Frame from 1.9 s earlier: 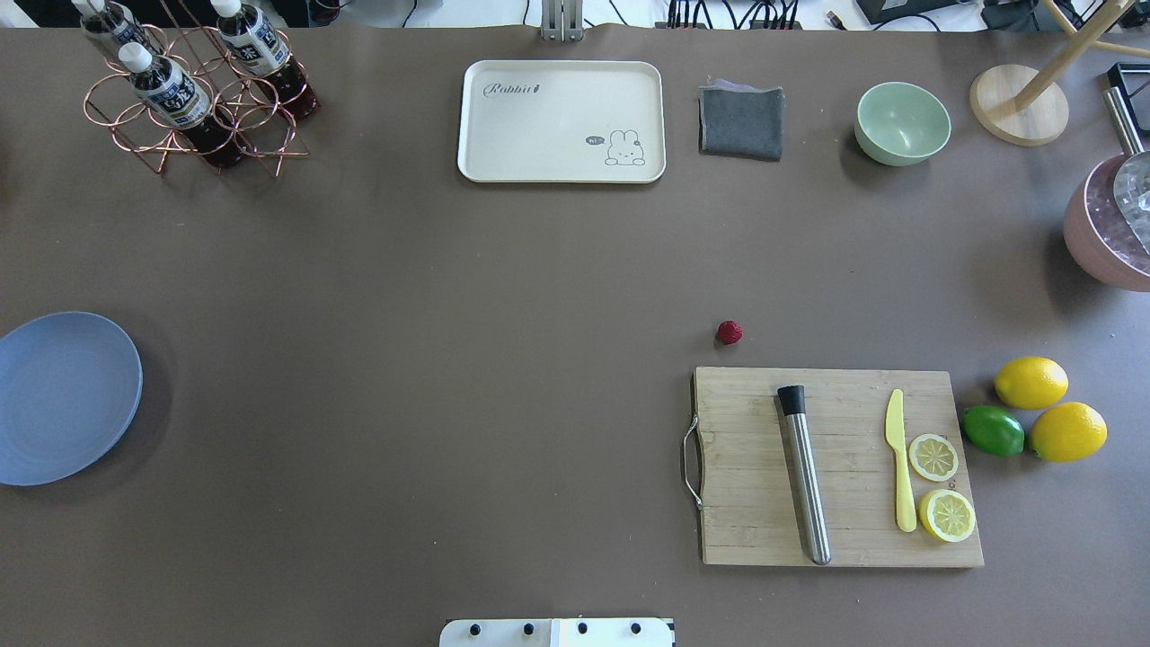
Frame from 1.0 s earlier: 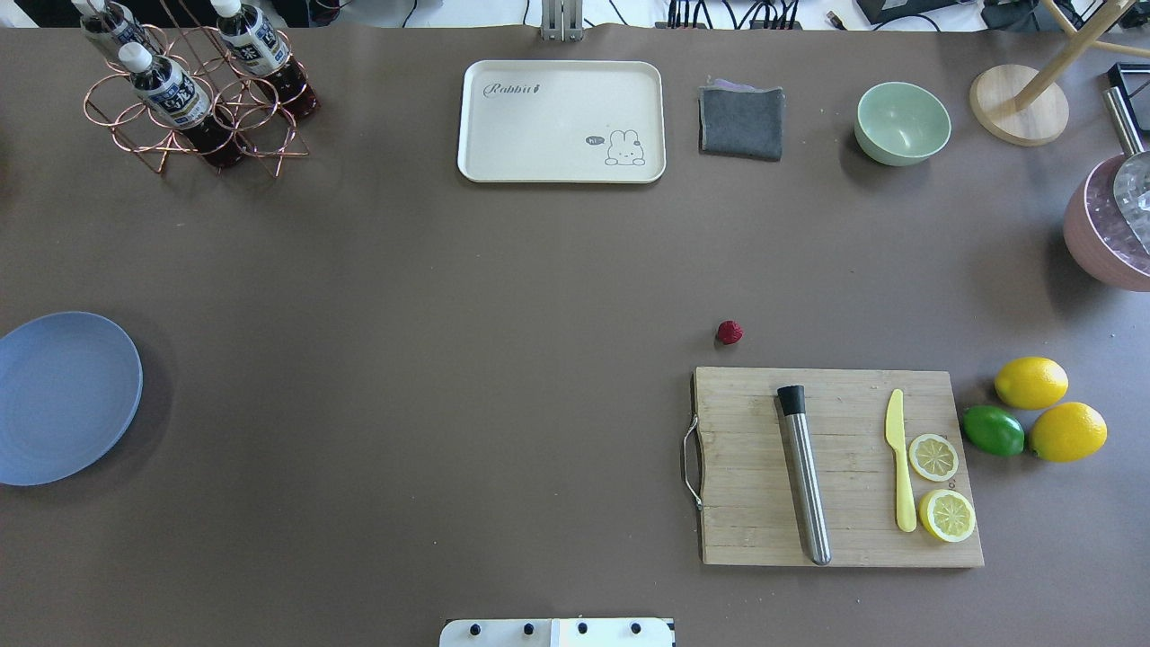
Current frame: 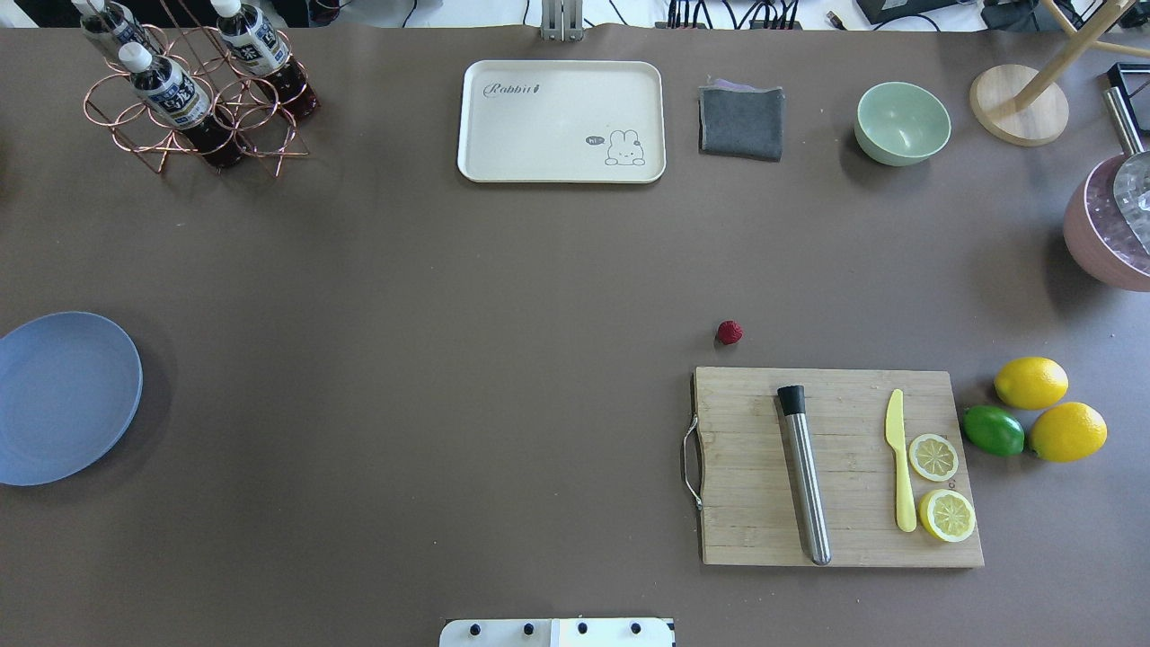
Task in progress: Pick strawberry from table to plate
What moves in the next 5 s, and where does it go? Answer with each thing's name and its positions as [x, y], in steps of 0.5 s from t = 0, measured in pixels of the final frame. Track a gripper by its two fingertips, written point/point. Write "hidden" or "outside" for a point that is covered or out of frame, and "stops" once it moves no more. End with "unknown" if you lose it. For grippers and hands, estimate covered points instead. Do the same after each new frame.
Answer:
blue round plate: [49, 397] [49, 397] [49, 397] [49, 397] [49, 397] [49, 397] [49, 397] [49, 397] [49, 397] [110, 374] [200, 359]
robot's left gripper: outside outside outside outside outside outside outside outside/[14, 368] outside/[6, 386] [5, 377]/[11, 378] [114, 344]/[117, 344]

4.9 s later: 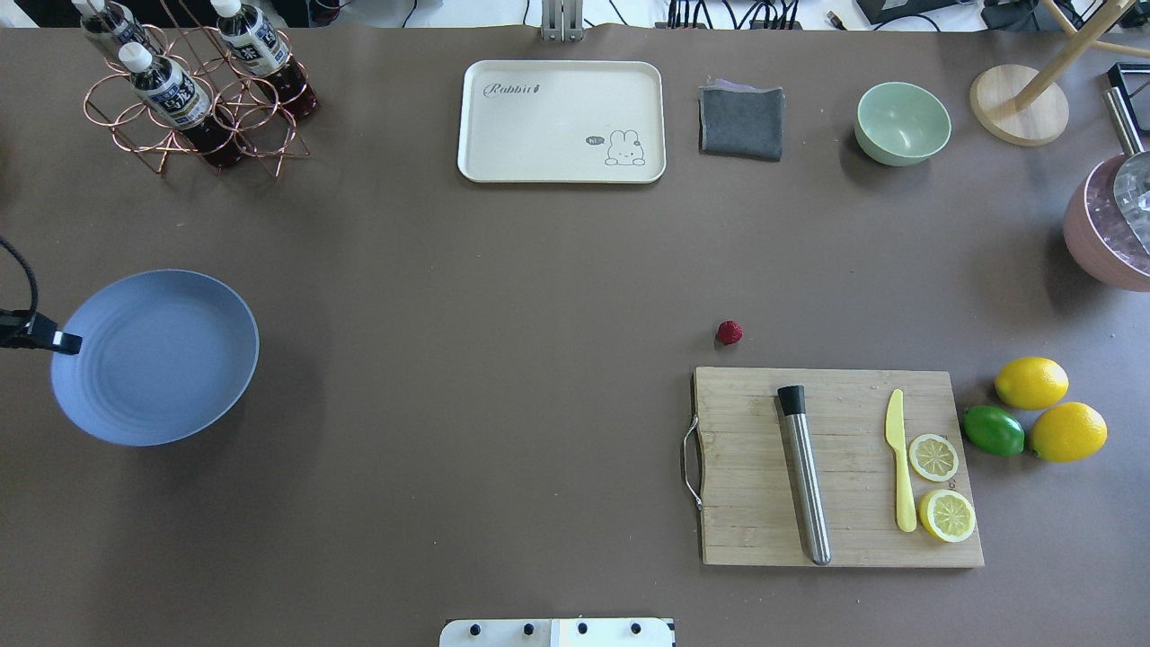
blue round plate: [155, 358] [313, 364] [470, 370] [544, 387] stops
small red strawberry: [730, 332] [730, 332] [730, 332] [730, 332] [730, 332] [730, 332] [730, 332] [715, 332] [681, 332] [647, 331] [616, 344]
robot's left gripper: [74, 349]/[77, 349] [222, 335]/[225, 334] [391, 365]/[395, 364] [466, 395]/[469, 395] [469, 398]/[472, 397] [466, 396]/[471, 395] [439, 398]/[491, 385] [431, 397]/[492, 381] [429, 391]/[490, 375] [387, 350]/[449, 333] [323, 325]/[385, 314]
robot's right gripper: outside [1146, 252]/outside [1021, 235]/[1080, 240] [874, 248]/[936, 257] [781, 286]/[844, 291] [737, 320]/[801, 322] [712, 329]/[771, 329] [708, 328]/[757, 328] [714, 324]/[735, 324] [660, 304]/[683, 306] [585, 358]/[609, 361]

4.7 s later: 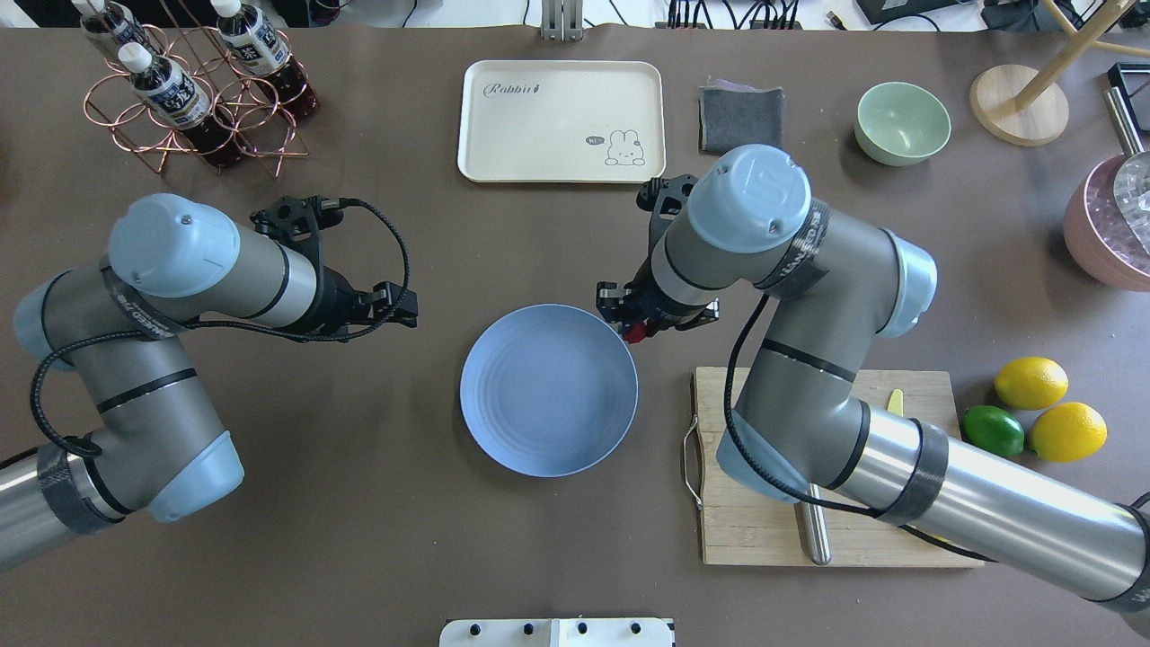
small red strawberry: [632, 331] [603, 354] [574, 377] [556, 392] stops
robot's left gripper: [351, 334]/[413, 321] [315, 325]/[377, 314] [298, 331]/[361, 320] [285, 336]/[349, 325] [281, 338]/[345, 327] [282, 338]/[346, 327] [267, 323]/[331, 311] [114, 265]/[181, 263] outside outside outside
robot's right gripper: [622, 326]/[646, 329] [570, 368]/[593, 370] [550, 380]/[573, 382] [546, 389]/[569, 391] [545, 390]/[568, 392] [537, 388]/[575, 391] [554, 323]/[625, 335] [797, 224]/[867, 229] [1073, 226]/[1138, 211] outside outside

